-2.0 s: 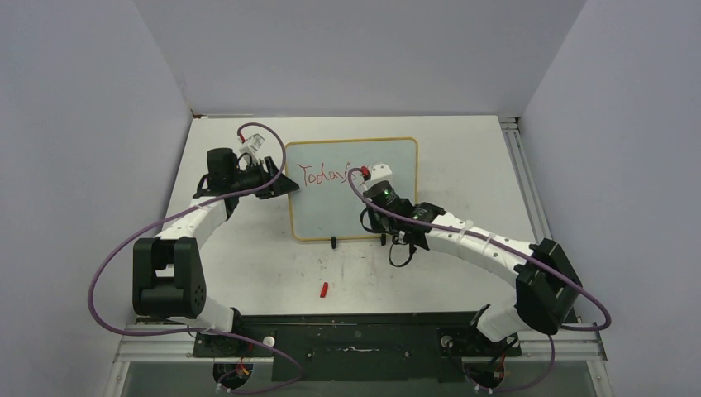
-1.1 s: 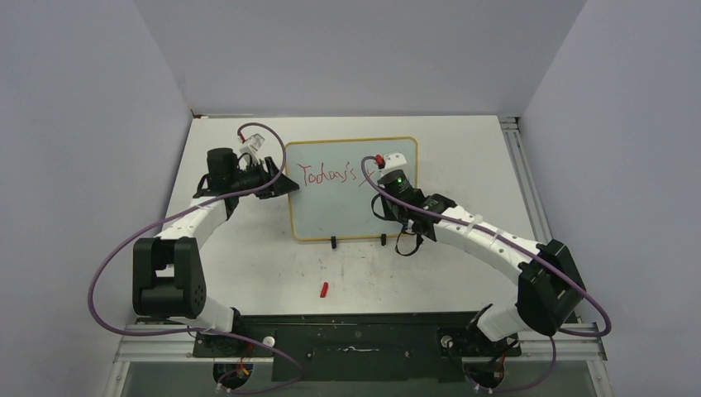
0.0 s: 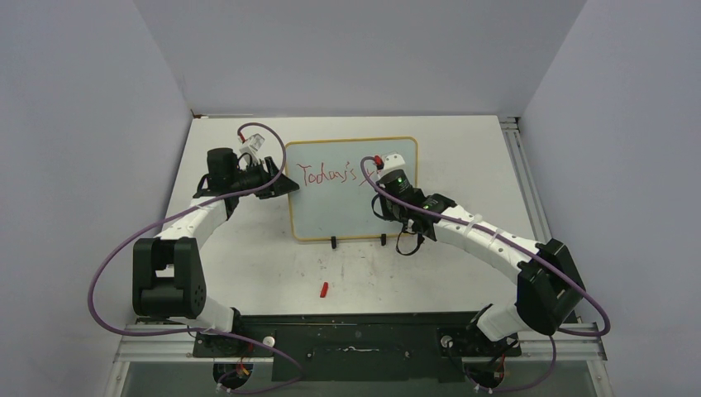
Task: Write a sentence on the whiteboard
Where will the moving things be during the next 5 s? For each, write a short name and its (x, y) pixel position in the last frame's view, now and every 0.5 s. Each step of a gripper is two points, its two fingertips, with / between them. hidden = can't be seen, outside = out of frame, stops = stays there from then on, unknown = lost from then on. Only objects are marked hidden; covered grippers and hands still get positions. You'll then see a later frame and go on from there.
robot's right gripper: (386, 205)/(390, 204) (388, 204)/(393, 203) (388, 200)/(393, 199) (391, 198)/(395, 197) (392, 198)/(397, 197) (392, 203)/(396, 201) (395, 209)/(399, 208) (396, 200)/(401, 199) stops

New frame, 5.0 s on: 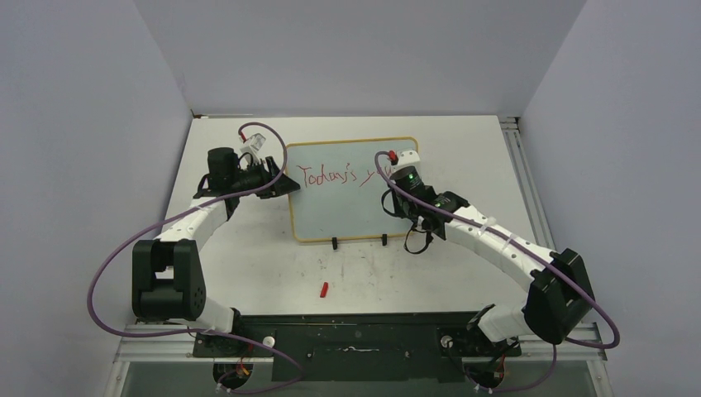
robot's right gripper: (400, 202)/(404, 201) (399, 198)/(403, 197) (401, 199)/(405, 198) (401, 199)/(406, 198) (403, 211)/(407, 210) (401, 208)/(406, 207) (404, 203)/(408, 202) (404, 202)/(409, 202) (402, 197)/(407, 196) (363, 220)/(367, 218) (337, 246)/(341, 245)

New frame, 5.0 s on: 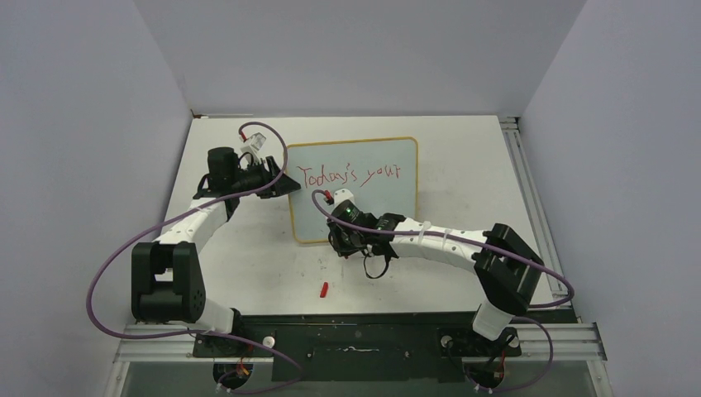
robot's right gripper: (336, 246)/(340, 245) (334, 240)/(338, 238) (338, 239)/(342, 238) (339, 238)/(343, 236) (338, 237)/(342, 235) (337, 237)/(341, 235) (337, 239)/(341, 237) (339, 242)/(344, 240) (342, 241)/(346, 239) (341, 229)/(346, 227) (343, 226)/(347, 225)

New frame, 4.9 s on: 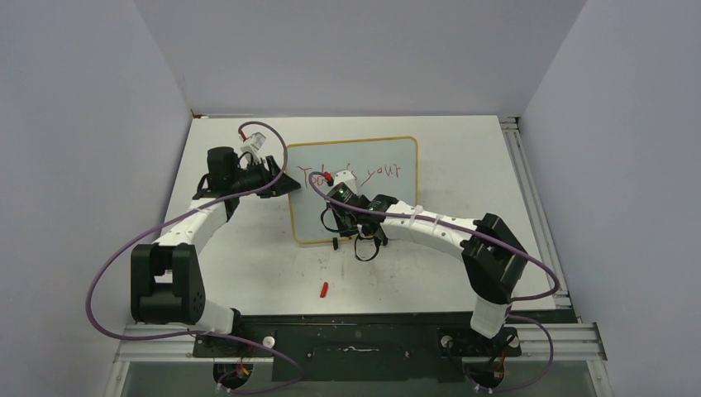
robot's right gripper: (343, 226)/(347, 224) (346, 238)/(350, 236) (348, 239)/(352, 238) (350, 234)/(354, 232) (353, 233)/(357, 231) stops

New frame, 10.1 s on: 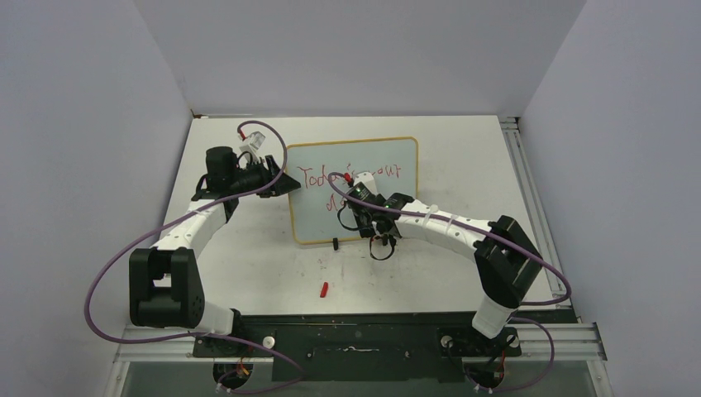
red marker: (363, 215) (363, 215) (360, 218) (351, 228) (347, 234) (355, 227) (365, 222) (365, 222) (365, 222) (365, 222) (371, 217)
robot's right gripper: (366, 228)/(370, 227) (366, 229)/(370, 227) (364, 232)/(368, 231) (356, 245)/(361, 243) (352, 253)/(356, 251) (361, 241)/(365, 239) (370, 237)/(374, 235) (370, 237)/(374, 236) (370, 237)/(374, 235) (370, 237)/(374, 236) (373, 231)/(377, 229)

